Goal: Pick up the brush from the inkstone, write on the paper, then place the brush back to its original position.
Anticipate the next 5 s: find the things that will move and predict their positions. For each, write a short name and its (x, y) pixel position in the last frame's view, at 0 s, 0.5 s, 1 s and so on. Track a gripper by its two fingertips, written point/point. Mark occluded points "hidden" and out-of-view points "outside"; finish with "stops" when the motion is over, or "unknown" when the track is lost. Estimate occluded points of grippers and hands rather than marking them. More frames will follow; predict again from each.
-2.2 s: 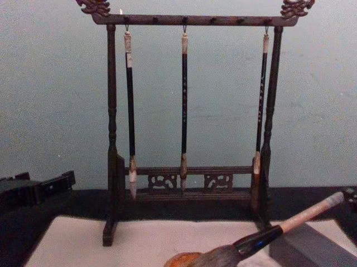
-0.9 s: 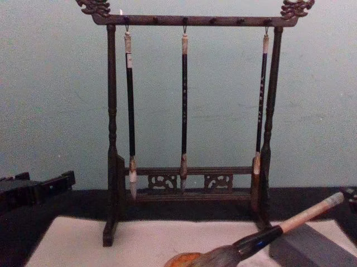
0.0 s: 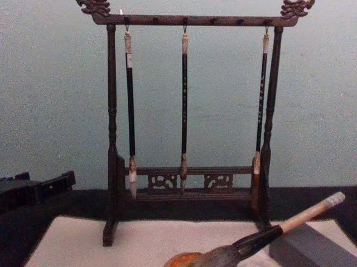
right gripper: outside outside outside outside outside (356, 195)/(347, 183) (355, 196)/(336, 184) (349, 201)/(330, 185) (344, 206)/(325, 186) (338, 207)/(324, 190) (331, 201)/(329, 197)

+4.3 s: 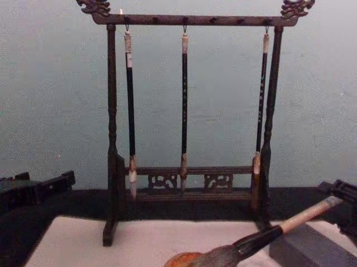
large calligraphy brush with pale wooden handle: (262, 239) (262, 239) (262, 239) (265, 237) (271, 232) (279, 208) (259, 217) (221, 248) (195, 258) (203, 261) (224, 258)
right gripper: (340, 209)/(321, 187) (334, 203)/(327, 194) (327, 197)/(332, 202) (329, 195)/(335, 200) (336, 185)/(341, 191) (340, 145)/(345, 151) (300, 120)/(307, 125) (240, 135)/(248, 137) (202, 149)/(210, 150) (216, 154)/(224, 155) (242, 151)/(249, 152)

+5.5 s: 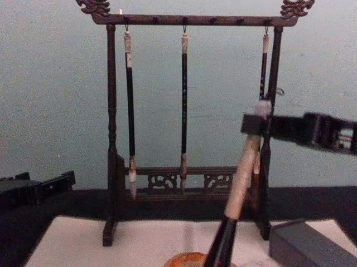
large calligraphy brush with pale wooden handle: (224, 236) (184, 216) (199, 231) (215, 246) (231, 255) (251, 241) (207, 240) (194, 253) (204, 262) (222, 251) (239, 239)
right gripper: (246, 124)/(253, 126) (211, 98)/(219, 102) (230, 120)/(237, 124) (249, 143)/(256, 146) (268, 157)/(275, 160) (288, 137)/(295, 141) (241, 130)/(249, 134) (221, 148)/(228, 150) (228, 163)/(235, 165) (253, 149)/(259, 152) (277, 136)/(283, 140)

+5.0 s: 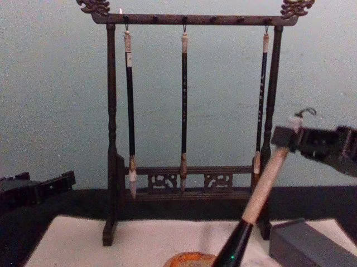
large calligraphy brush with pale wooden handle: (239, 239) (233, 200) (242, 186) (253, 195) (252, 208) (255, 216) (260, 222) (264, 228) (265, 234) stops
right gripper: (277, 136)/(283, 140) (275, 104)/(281, 109) (286, 101)/(292, 106) (298, 120)/(304, 125) (297, 138)/(303, 144) (302, 152)/(308, 157) (312, 162)/(318, 168) (321, 174)/(326, 180) (326, 188)/(331, 193) (328, 190)/(329, 191) (338, 203)/(323, 185)

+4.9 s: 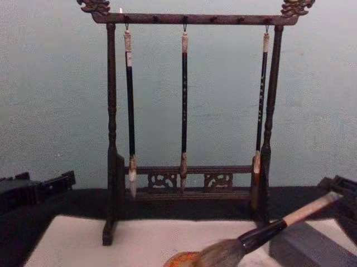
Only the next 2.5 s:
right gripper: (339, 204)/(322, 183) (333, 199)/(327, 192) (328, 195)/(332, 201) (318, 195)/(330, 197) (295, 199)/(323, 189) (276, 204)/(317, 182)

